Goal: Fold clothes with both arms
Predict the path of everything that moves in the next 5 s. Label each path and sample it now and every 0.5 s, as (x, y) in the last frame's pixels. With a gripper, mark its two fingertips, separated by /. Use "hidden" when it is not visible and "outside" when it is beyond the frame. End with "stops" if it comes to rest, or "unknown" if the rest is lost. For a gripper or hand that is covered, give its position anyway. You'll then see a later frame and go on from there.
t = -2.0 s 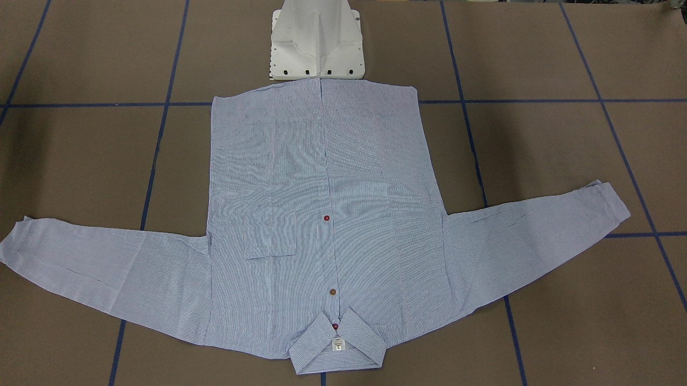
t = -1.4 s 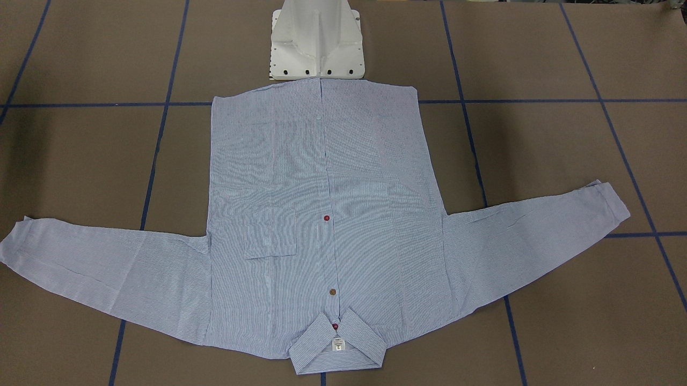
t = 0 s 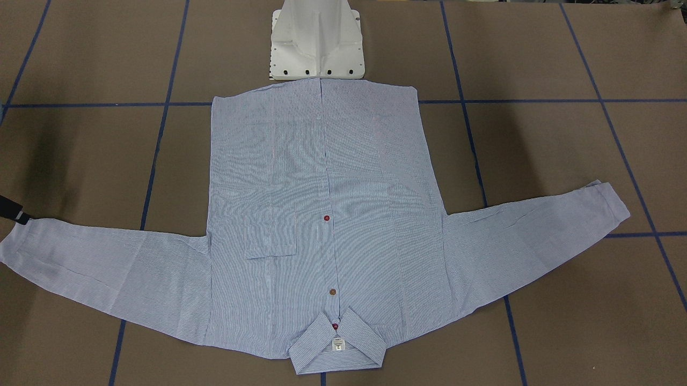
light blue striped shirt: (320, 228) (320, 228) (320, 228) (320, 228) (320, 228) (320, 228) (324, 228) (332, 228) (338, 227) (343, 226) (347, 225)
robot's left gripper: outside outside outside outside/(681, 190) outside/(682, 190) outside/(682, 189) outside/(681, 187) outside/(680, 185) outside/(676, 180) outside/(672, 174) outside/(670, 167)
robot's right gripper: (25, 220)/outside (43, 228)/(11, 218) (40, 226)/(13, 213) (28, 224)/(6, 211) (29, 228)/(11, 215) (29, 232)/(13, 219) (29, 230)/(28, 229) (77, 237)/(77, 237) (214, 239)/(214, 239) (324, 236)/(324, 236) (377, 233)/(377, 233)

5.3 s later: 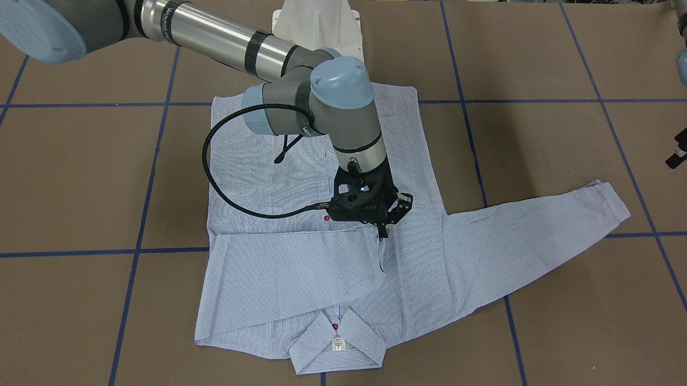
robot's left gripper: outside/(670, 167) outside/(670, 167) outside/(670, 166) outside/(666, 168) outside/(654, 184) (669, 215)/(639, 213) (651, 210)/(625, 209) (627, 202)/(606, 204) (618, 197)/(602, 199) (607, 198)/(607, 199) (587, 207)/(587, 207)
robot's right gripper: (384, 235)/(384, 235) (397, 235)/(397, 235) (405, 236)/(401, 236) (431, 227)/(389, 226) (394, 230)/(354, 220) (322, 232)/(286, 218) (292, 230)/(258, 216) (275, 223)/(240, 209) (272, 221)/(238, 207) (269, 221)/(235, 207) (234, 225)/(199, 209)

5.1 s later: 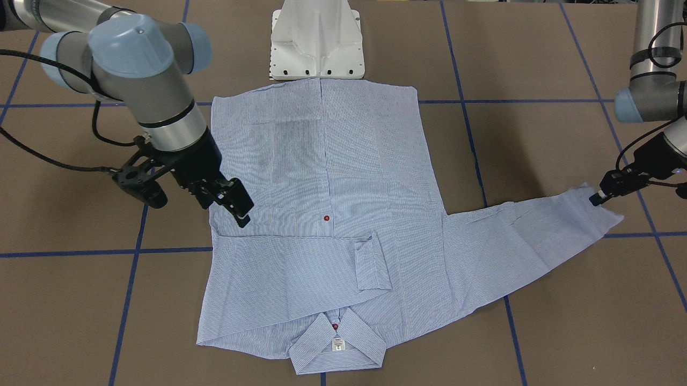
light blue striped shirt: (350, 224) (338, 223) (325, 222) stops
robot's left gripper: (574, 214)/(574, 214) (434, 232)/(434, 232) (297, 222)/(297, 222) (265, 216)/(265, 216) (255, 216)/(237, 217) (276, 185)/(237, 182) (356, 145)/(324, 135) (397, 137)/(366, 124) (400, 128)/(368, 111) stops
robot's right gripper: (211, 229)/(176, 212) (117, 238)/(76, 225) (84, 238)/(41, 227) (83, 238)/(40, 227) (84, 235)/(41, 224) (147, 202)/(110, 190) (228, 139)/(201, 125) (226, 107)/(206, 93) (221, 105)/(205, 91) (227, 107)/(212, 94) (225, 108)/(211, 97)

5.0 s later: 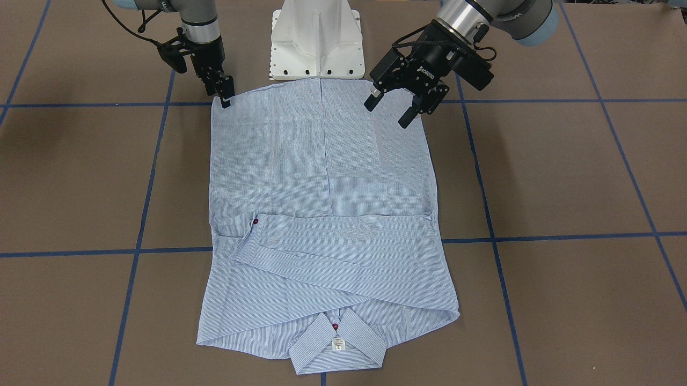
robot's left gripper: (399, 127)/(368, 110) (400, 127)/(369, 111) (403, 105)/(375, 102) (419, 80)/(395, 84) (424, 80)/(402, 87) (423, 81)/(402, 89) (418, 85)/(400, 91) (417, 88)/(403, 93) (415, 90)/(406, 94) (409, 86)/(409, 86) (410, 70)/(410, 71)
robot's right gripper: (225, 108)/(211, 97) (219, 103)/(218, 102) (221, 96)/(221, 96) (221, 96)/(221, 95) (221, 96)/(221, 96) (221, 96)/(221, 96) (221, 96)/(221, 96) (221, 96)/(221, 96) (221, 96)/(221, 96) (222, 95)/(222, 95) (225, 86)/(225, 85)

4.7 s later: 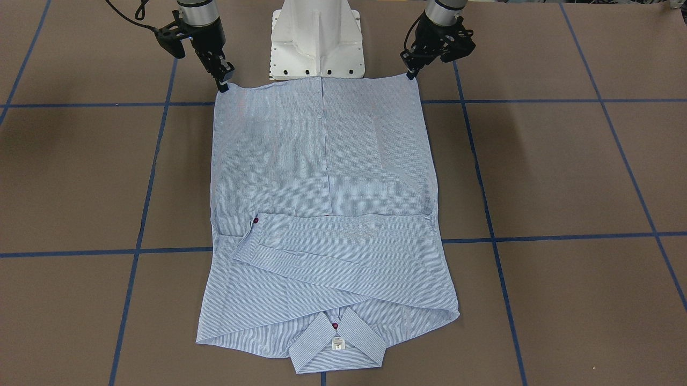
light blue striped shirt: (325, 220) (325, 216) (325, 216) (325, 218) (325, 221) (326, 235) (326, 250) (326, 262) (326, 267) stops
robot's left gripper: (410, 79)/(410, 79) (409, 70)/(409, 70) (424, 85)/(423, 85) (437, 91)/(437, 91) (442, 95)/(442, 95) (441, 124)/(441, 124) (444, 173)/(444, 173) (458, 220)/(458, 221) (461, 254)/(460, 254) (463, 280)/(462, 280) (462, 297)/(462, 297)
robot's right gripper: (224, 92)/(224, 91) (222, 83)/(222, 83) (213, 92)/(213, 92) (198, 106)/(198, 106) (196, 116)/(196, 115) (193, 151)/(193, 151) (181, 201)/(182, 201) (182, 242)/(182, 241) (189, 276)/(189, 275) (186, 304)/(186, 303) (186, 318)/(186, 318)

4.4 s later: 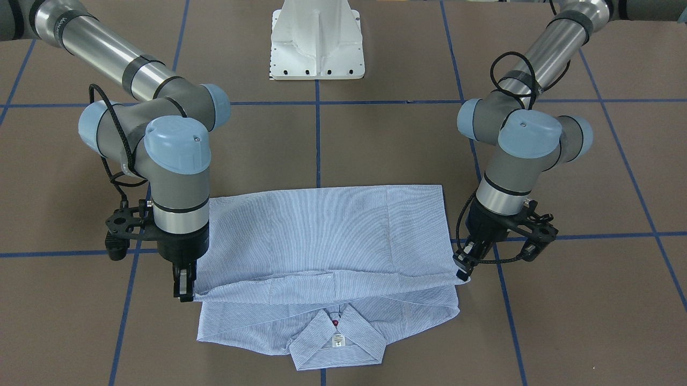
light blue striped shirt: (326, 270) (326, 271) (326, 272) (326, 272) (326, 272) (326, 272) (326, 272) (326, 272) (326, 272) (326, 272) (313, 243)
robot's left gripper: (462, 277)/(462, 277) (462, 294)/(462, 294) (464, 302)/(464, 302) (466, 304)/(464, 306) (479, 311)/(472, 317) (493, 308)/(486, 313) (496, 306)/(488, 311) (496, 306)/(488, 311) (497, 306)/(489, 311) (497, 305)/(490, 310) (492, 303)/(485, 308)
robot's right gripper: (187, 298)/(187, 297) (184, 317)/(184, 316) (192, 321)/(192, 321) (194, 325)/(193, 315) (203, 310)/(200, 276) (220, 214)/(213, 187) (214, 203)/(207, 177) (214, 221)/(207, 196) (213, 223)/(207, 202) (213, 216)/(213, 215) (219, 188)/(218, 187)

